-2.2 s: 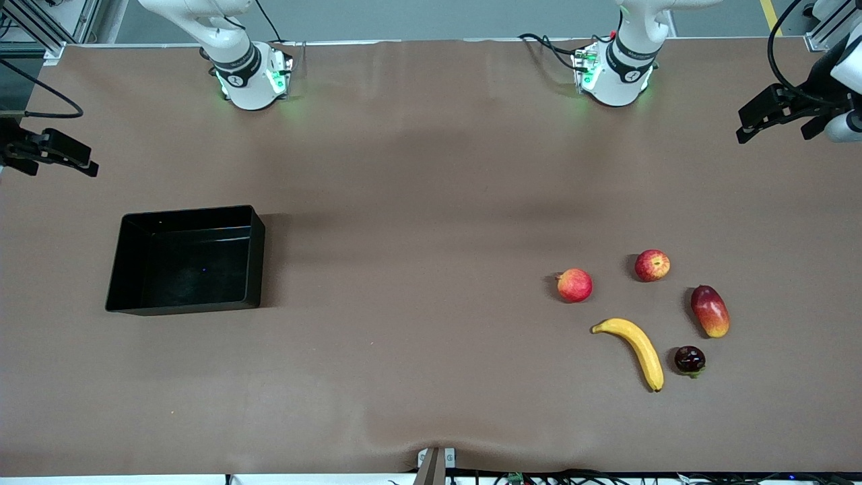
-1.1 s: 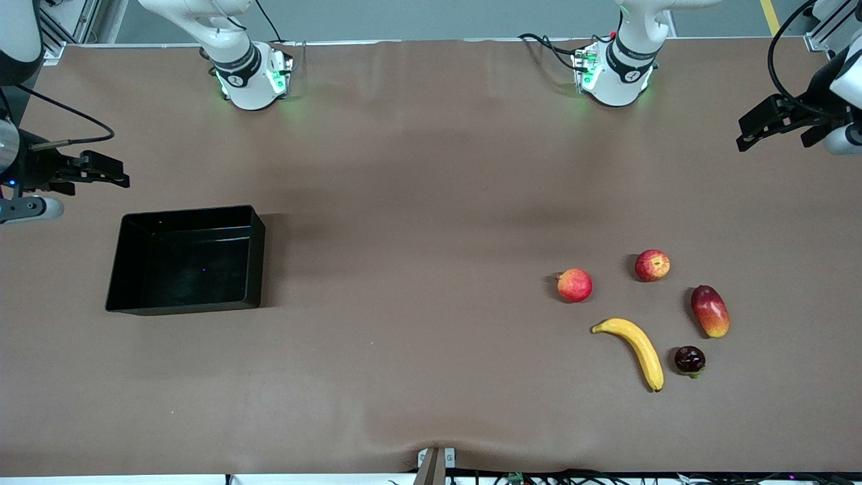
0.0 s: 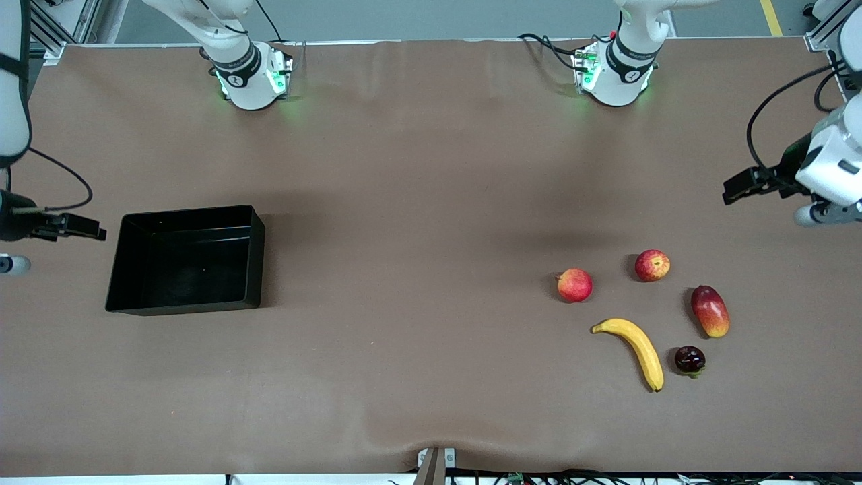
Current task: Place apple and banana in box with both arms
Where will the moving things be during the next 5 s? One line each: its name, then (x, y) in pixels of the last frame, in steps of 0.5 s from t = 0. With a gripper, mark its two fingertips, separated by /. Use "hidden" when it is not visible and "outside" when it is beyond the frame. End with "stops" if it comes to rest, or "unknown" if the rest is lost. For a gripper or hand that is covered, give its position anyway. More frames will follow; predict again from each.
black box: (187, 260) (187, 260) (187, 260) (187, 260) (187, 260) (214, 260) (259, 258) (348, 239) (431, 221) (452, 219) (451, 222)
red apple: (652, 265) (652, 265) (652, 265) (652, 265) (652, 265) (653, 272) (653, 279) (633, 266) (608, 253) (531, 227) (515, 224)
robot's left gripper: (726, 201)/(778, 195) (726, 248)/(773, 241) (694, 274)/(733, 267) (656, 273)/(691, 266) (642, 269)/(676, 263) (641, 269)/(666, 264) (644, 282)/(672, 279) (639, 262)/(668, 252) (596, 261)/(625, 248) (516, 228)/(546, 217) (480, 223)/(505, 210)
robot's right gripper: (58, 236)/(102, 236) (73, 256)/(114, 256) (88, 265)/(126, 263) (105, 269)/(140, 263) (129, 267)/(141, 265) (141, 270)/(142, 270) (197, 270)/(198, 270) (289, 254)/(291, 254) (362, 224)/(364, 224) (384, 217)/(387, 217) (369, 220)/(398, 221)

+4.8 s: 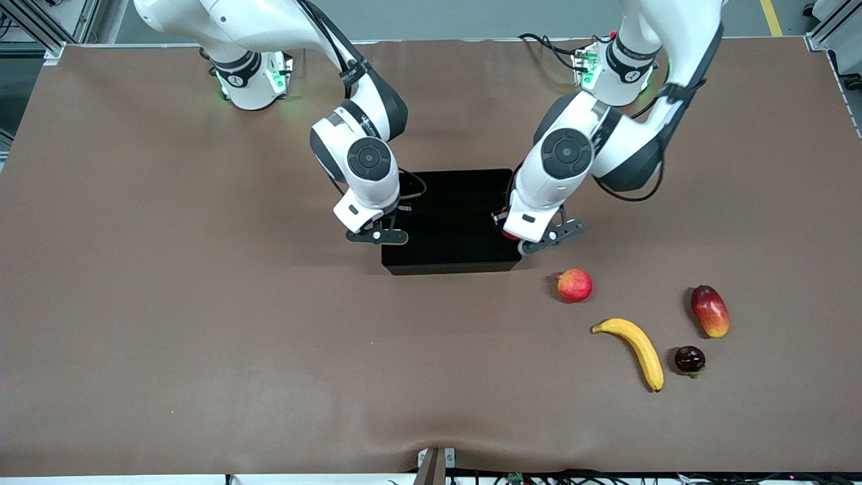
red apple: (515, 224) hidden hidden (480, 199) (480, 199) (480, 199) (480, 199) (480, 199) (480, 199) (480, 199) hidden
yellow banana: (637, 348) (637, 348) (637, 348) (637, 348) (637, 348) (637, 348) (637, 348) (637, 348) (649, 344) (595, 301) (499, 242)
robot's left gripper: (501, 226)/(528, 214) (464, 211)/(488, 198) (465, 205)/(487, 192) (467, 216)/(497, 198) (566, 259)/(599, 234) (610, 319)/(634, 294) (617, 344)/(636, 316) (626, 347)/(644, 321) (640, 340)/(649, 329) (588, 298)/(599, 285) (485, 237)/(494, 224)
robot's right gripper: (376, 220)/(392, 221) (359, 223)/(396, 225) (315, 252)/(353, 255) (246, 269)/(286, 272) (163, 246)/(208, 242) (67, 204)/(118, 196) (69, 176)/(117, 174) (51, 171)/(102, 171) (49, 174)/(101, 174) (39, 173)/(92, 172) (46, 177)/(98, 176)

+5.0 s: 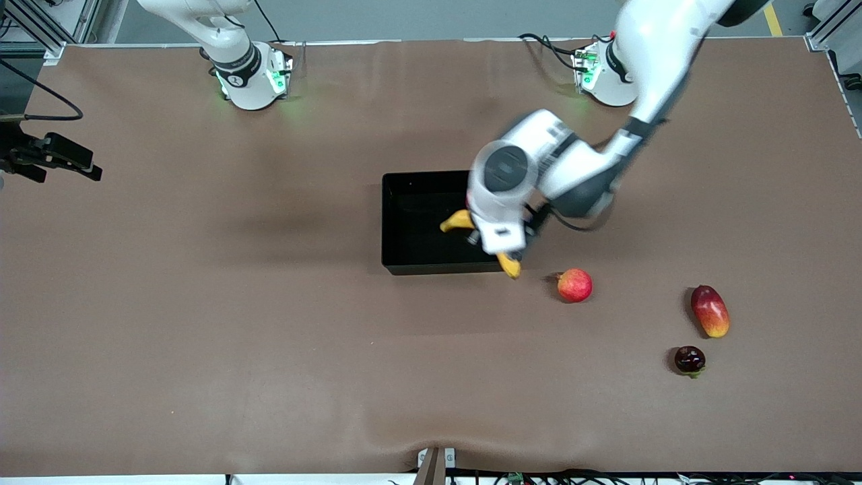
yellow banana: (490, 237) (450, 223) (428, 224) stops
robot's left gripper: (479, 234)/(488, 220) (442, 222)/(452, 211) (421, 221)/(432, 212) (418, 225)/(432, 216) (444, 259)/(474, 237) (527, 284)/(561, 257) (611, 259)/(654, 234) (720, 214)/(775, 197) (755, 182)/(813, 169) (761, 141)/(820, 130) (746, 133)/(805, 125)

